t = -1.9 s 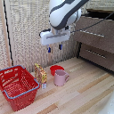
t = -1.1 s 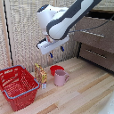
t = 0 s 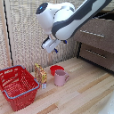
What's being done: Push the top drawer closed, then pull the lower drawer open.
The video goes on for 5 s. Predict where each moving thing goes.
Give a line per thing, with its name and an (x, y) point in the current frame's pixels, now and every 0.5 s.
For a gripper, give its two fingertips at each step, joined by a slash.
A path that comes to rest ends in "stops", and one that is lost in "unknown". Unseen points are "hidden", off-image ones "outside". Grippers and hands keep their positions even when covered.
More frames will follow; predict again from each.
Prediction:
gripper: (65, 43)/(58, 51) (67, 41)/(60, 50) (68, 40)/(64, 49) (67, 35)/(65, 45) (70, 27)/(68, 38) (73, 25)/(71, 36) (77, 29)/(73, 39) (84, 31)/(78, 40) (91, 30)/(85, 39) (94, 30)/(89, 40) (93, 33)/(91, 37)

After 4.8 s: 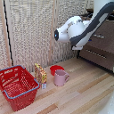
brown fabric drawer: (95, 34) (98, 32) (101, 30) (102, 29) (104, 28) stops
gripper: (93, 33)/(90, 40) (95, 31)/(94, 33) (100, 27)/(100, 28) (101, 29)/(101, 31) (106, 27)/(105, 29) (102, 27)/(101, 33) (96, 32)/(95, 41) (94, 41)/(92, 50) (95, 45)/(91, 53) (98, 45)/(94, 53) (97, 48)/(94, 56)

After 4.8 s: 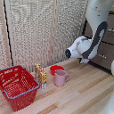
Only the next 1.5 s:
brown fabric drawer: (98, 55) (98, 55) (98, 55) (94, 57)
gripper: (97, 47)/(94, 54) (97, 49)/(94, 57) (95, 52)/(94, 55) (90, 54)/(90, 55)

